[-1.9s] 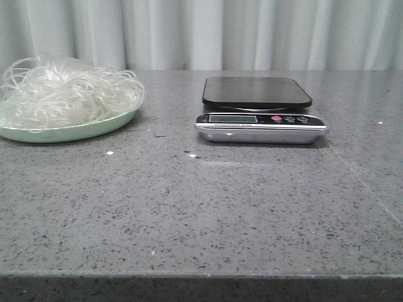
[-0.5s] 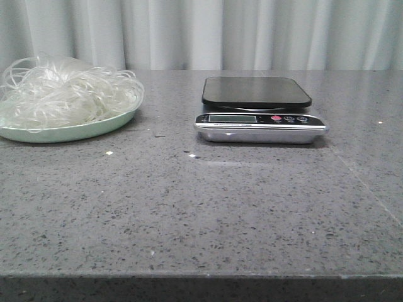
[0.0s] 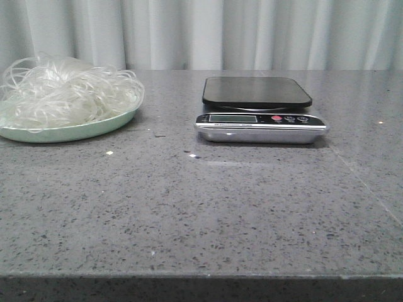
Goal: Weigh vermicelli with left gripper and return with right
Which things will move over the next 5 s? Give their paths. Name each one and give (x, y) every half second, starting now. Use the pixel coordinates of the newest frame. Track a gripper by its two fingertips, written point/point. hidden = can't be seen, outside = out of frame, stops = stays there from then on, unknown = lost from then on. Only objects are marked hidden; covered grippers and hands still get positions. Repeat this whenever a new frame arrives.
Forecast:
white vermicelli bundle: (71, 94) (71, 94) (71, 94) (71, 94) (69, 95) (77, 65) (88, 27) (126, 3) (178, 25) (227, 54) (255, 70)
left gripper: outside outside outside (45, 12)/(101, 14) (32, 66)/(92, 68) outside outside outside outside outside (232, 50)/(262, 52)

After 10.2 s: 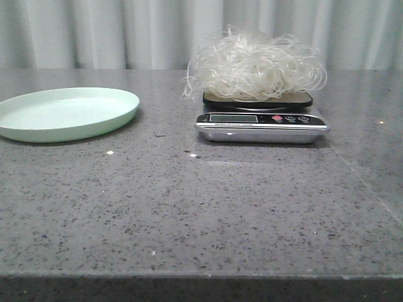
white vermicelli bundle: (255, 67) (255, 67) (254, 70) (252, 69) (234, 30) (193, 19) (142, 50) (90, 81) (70, 93) stops
right gripper: outside (208, 18)/(257, 18) (221, 49)/(264, 45) (235, 62)/(265, 57) outside outside outside (47, 84)/(87, 75) (47, 59)/(98, 55) outside outside

